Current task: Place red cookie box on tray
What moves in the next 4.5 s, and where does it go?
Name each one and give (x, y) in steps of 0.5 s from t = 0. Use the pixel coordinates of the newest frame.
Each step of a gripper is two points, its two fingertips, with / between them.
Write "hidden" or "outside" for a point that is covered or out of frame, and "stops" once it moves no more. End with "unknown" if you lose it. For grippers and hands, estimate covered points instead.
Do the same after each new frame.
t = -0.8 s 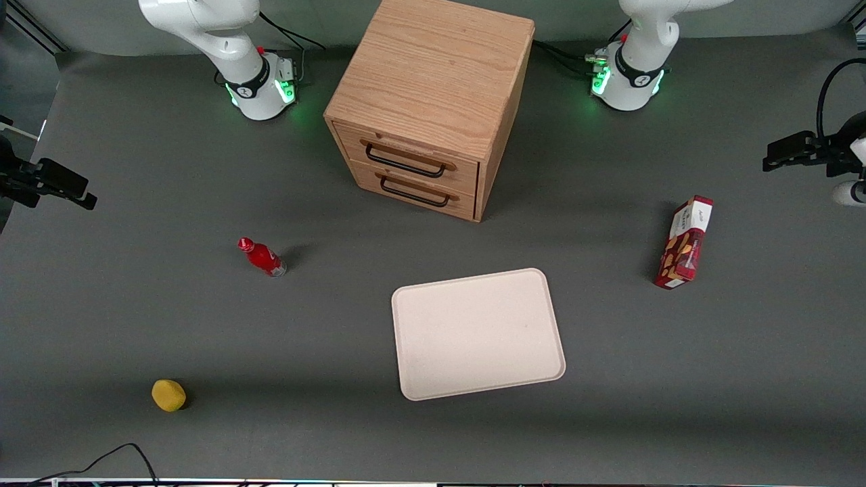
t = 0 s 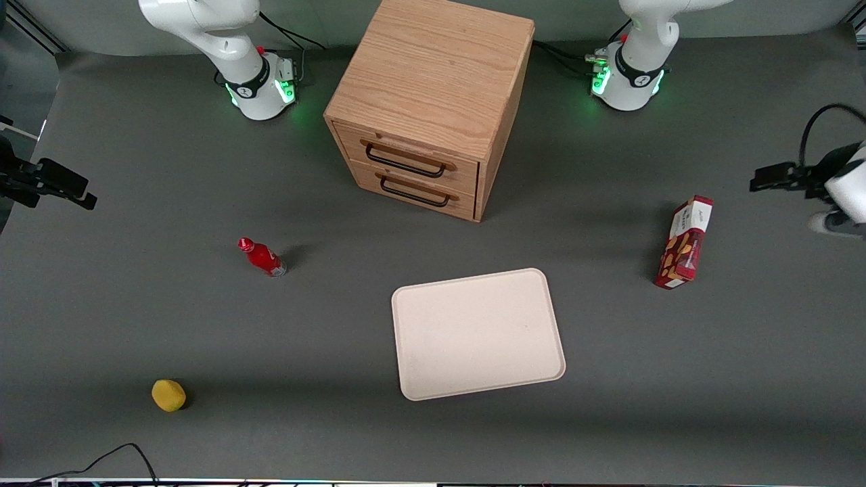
red cookie box: (685, 242) (685, 242) (685, 242) (696, 242) (650, 244) (579, 266) (543, 305) stops
right gripper: (750, 188)/(755, 173) (697, 218)/(701, 202) (674, 234)/(677, 218) (687, 238)/(688, 222) (638, 242)/(636, 227) (564, 266)/(559, 252) (527, 308)/(523, 294) (548, 297)/(544, 283) (629, 241)/(627, 226) (706, 191)/(705, 173)

